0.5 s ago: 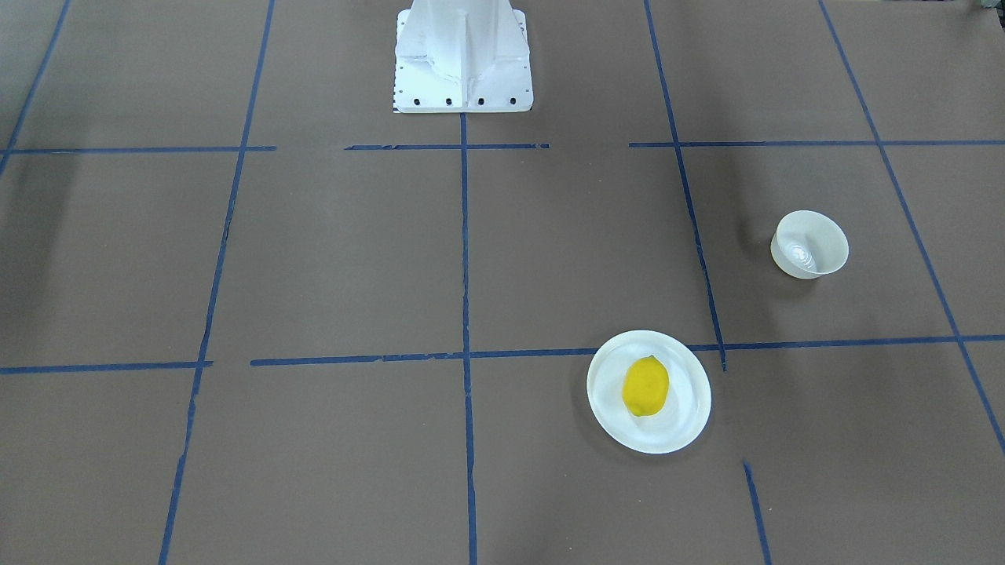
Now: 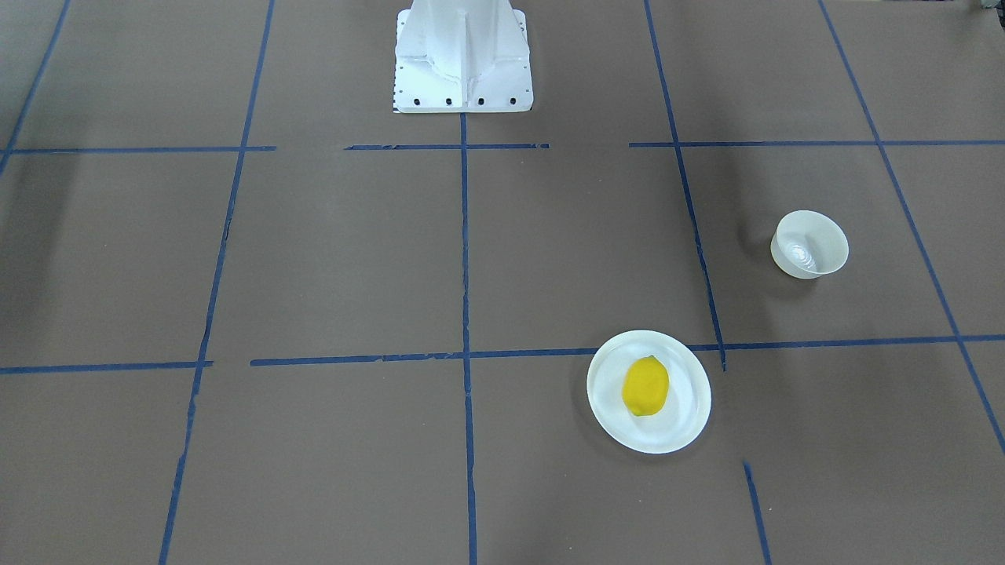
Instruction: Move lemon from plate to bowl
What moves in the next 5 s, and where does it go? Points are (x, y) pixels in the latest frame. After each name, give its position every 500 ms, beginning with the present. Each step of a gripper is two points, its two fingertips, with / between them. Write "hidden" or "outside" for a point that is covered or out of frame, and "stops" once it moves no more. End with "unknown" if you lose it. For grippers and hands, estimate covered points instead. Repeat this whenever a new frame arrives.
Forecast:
yellow lemon: (645, 386) (645, 386) (645, 386) (645, 386) (645, 386) (645, 386) (645, 386) (651, 383) (685, 369) (728, 337) (779, 291)
robot's left gripper: outside outside (910, 281)/(844, 268) (774, 299)/(712, 286) (711, 359)/(648, 352) (684, 388)/(623, 381) (674, 395)/(616, 389) (661, 392)/(608, 386) (673, 393)/(633, 389) (751, 318)/(710, 314) (823, 253)/(784, 251)

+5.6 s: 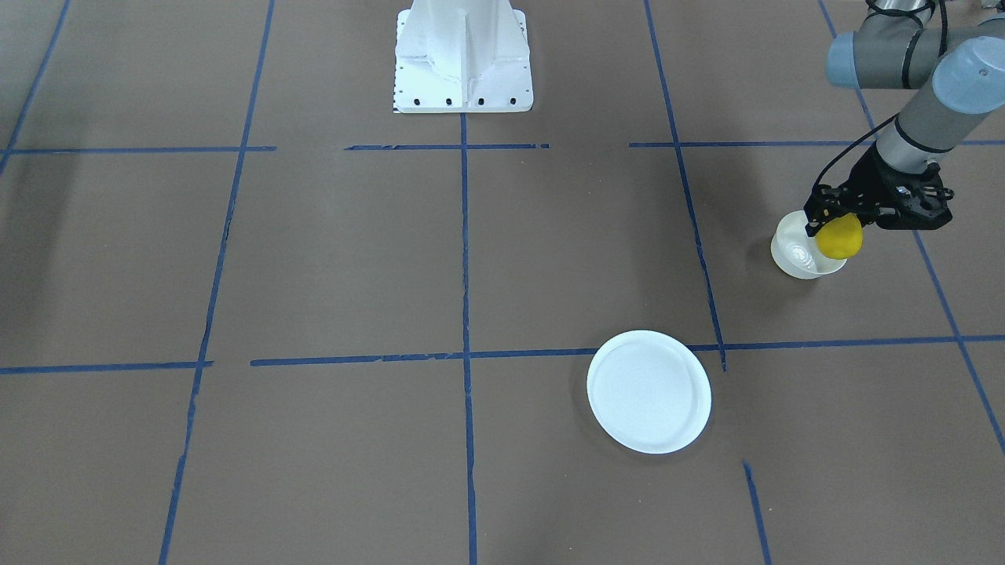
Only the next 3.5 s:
yellow lemon: (839, 235) (824, 239) (811, 241) stops
robot's left gripper: (845, 240)/(809, 239) (850, 239)/(797, 237) (895, 250)/(836, 240) outside/(978, 225) outside outside stops

